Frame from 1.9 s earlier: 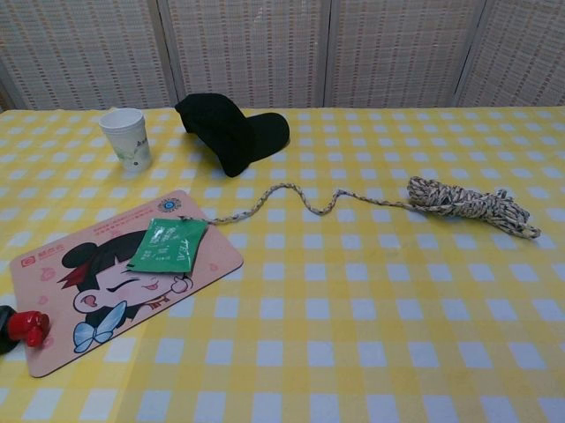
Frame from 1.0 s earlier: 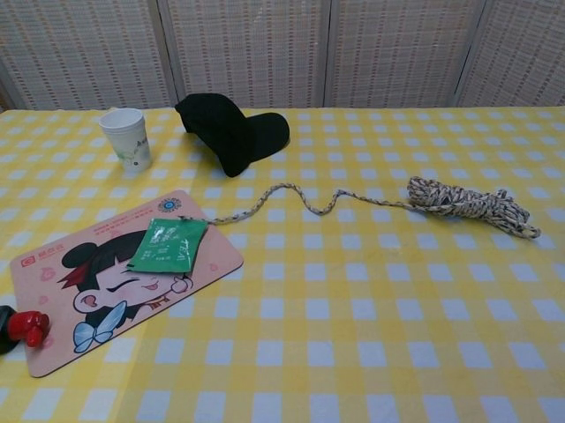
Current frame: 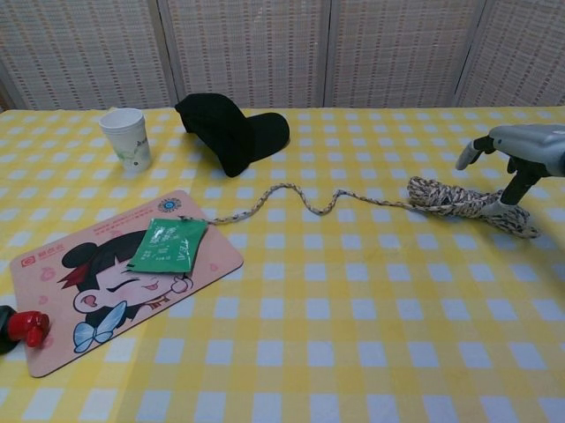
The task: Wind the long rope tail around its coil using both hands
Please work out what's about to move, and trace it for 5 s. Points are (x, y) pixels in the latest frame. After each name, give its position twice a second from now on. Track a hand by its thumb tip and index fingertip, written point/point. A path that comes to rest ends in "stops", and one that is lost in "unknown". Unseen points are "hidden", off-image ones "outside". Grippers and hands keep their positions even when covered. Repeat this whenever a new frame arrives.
speckled rope coil with tail: (446, 203) (445, 203) (437, 205) (428, 191) (424, 176) (425, 170) (418, 173) (416, 176) (416, 181) stops
left robot hand: outside outside outside outside outside (107, 156)/(124, 130) (173, 186)/(185, 166) (206, 203)/(213, 188) (205, 222)/(210, 209) (204, 225)/(207, 217) (210, 224)/(207, 217)
right robot hand: (483, 211)/(459, 167) (460, 213)/(447, 181) (443, 217)/(436, 190) (433, 202)/(426, 174) (428, 184)/(420, 157) (429, 177)/(421, 150) (422, 181)/(415, 153) (420, 184)/(413, 156) (420, 189)/(413, 160) stops

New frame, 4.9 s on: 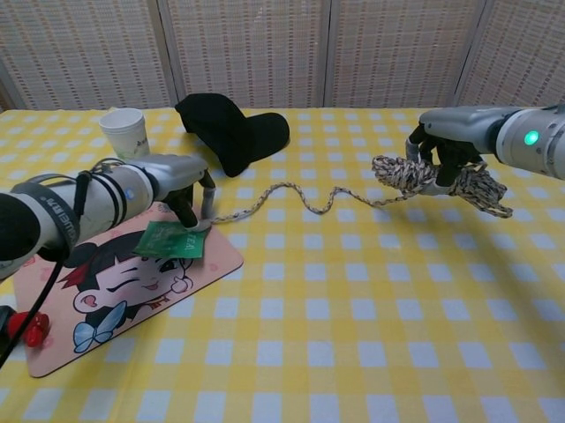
speckled rope coil with tail: (414, 183) (419, 182) (419, 182) (422, 176) (428, 157) (420, 129) (370, 114) (309, 107) (268, 118) (233, 122) (212, 123)
left robot hand: (208, 224)/(207, 217) (217, 223)/(211, 217) (215, 222)/(209, 218) (209, 211)/(204, 206) (180, 170)/(175, 165) (98, 83)/(91, 76) (31, 27)/(22, 19) outside outside outside outside
right robot hand: (418, 191)/(412, 162) (423, 189)/(417, 160) (423, 189)/(417, 161) (425, 183)/(420, 155) (433, 164)/(429, 135) (427, 137)/(423, 106) (375, 124)/(371, 95) (311, 113)/(308, 83) (267, 128)/(263, 97) (234, 135)/(228, 101) (208, 136)/(205, 99)

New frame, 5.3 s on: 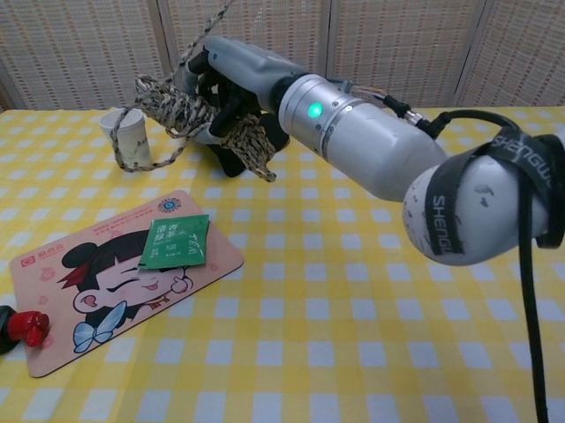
speckled rope coil with tail: (196, 122) (181, 130) (205, 142) (229, 135) (243, 85) (281, 44) (312, 13) (323, 0) (310, 9) (282, 18) (241, 35)
left robot hand: outside outside outside outside outside outside (50, 13)/(46, 6) (15, 19)/(9, 12) outside outside outside
right robot hand: (191, 135)/(188, 96) (165, 140)/(158, 100) (196, 155)/(188, 110) (225, 151)/(218, 100) (239, 108)/(231, 44) (276, 66)/(267, 9) (307, 24)/(297, 0) (320, 1)/(311, 0) (300, 10)/(298, 0) (267, 21)/(269, 0) (225, 41)/(230, 7)

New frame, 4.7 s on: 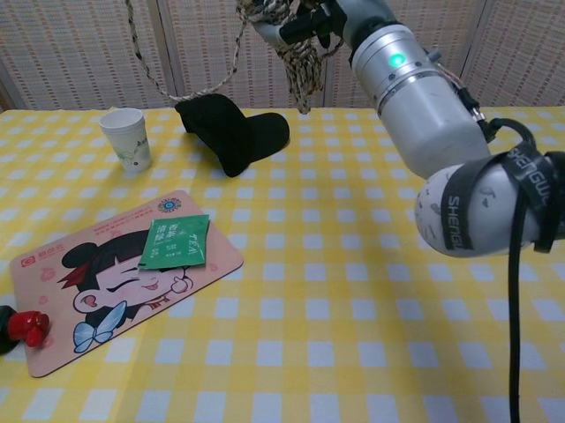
speckled rope coil with tail: (269, 19) (222, 46) (180, 71) (170, 78) (195, 58) (250, 26) (294, 1) (278, 6) (254, 14) (237, 19) (202, 38)
left robot hand: outside outside outside outside outside (67, 31)/(63, 22) (43, 61)/(38, 54) (38, 48)/(34, 40) outside outside outside
right robot hand: (254, 24)/(258, 0) (206, 52)/(211, 12) (163, 79)/(171, 26) (149, 90)/(158, 32) (173, 66)/(176, 13) (230, 26)/(229, 0) (279, 0)/(276, 0) (259, 5)/(261, 0) (230, 15)/(237, 0) (213, 20)/(220, 0) (177, 44)/(186, 5)

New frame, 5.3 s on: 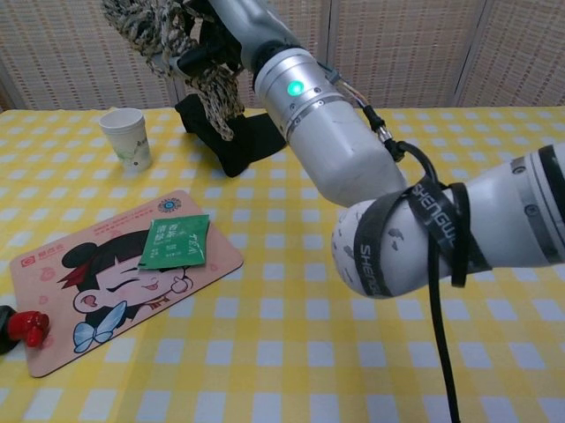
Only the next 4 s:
speckled rope coil with tail: (179, 51) (160, 59) (153, 57) (183, 39) (218, 14) (239, 4) (289, 4) (365, 11) (402, 14)
left robot hand: outside outside outside outside (86, 26)/(85, 22) (72, 58)/(86, 58) (36, 56)/(65, 37) (4, 38)/(30, 7) outside
right robot hand: (154, 60)/(163, 8) (139, 70)/(148, 15) (135, 67)/(141, 12) (159, 41)/(166, 0) (189, 8)/(196, 0) (209, 1)/(217, 0) (260, 6)/(267, 0) (337, 13)/(342, 0) (373, 15)/(378, 0)

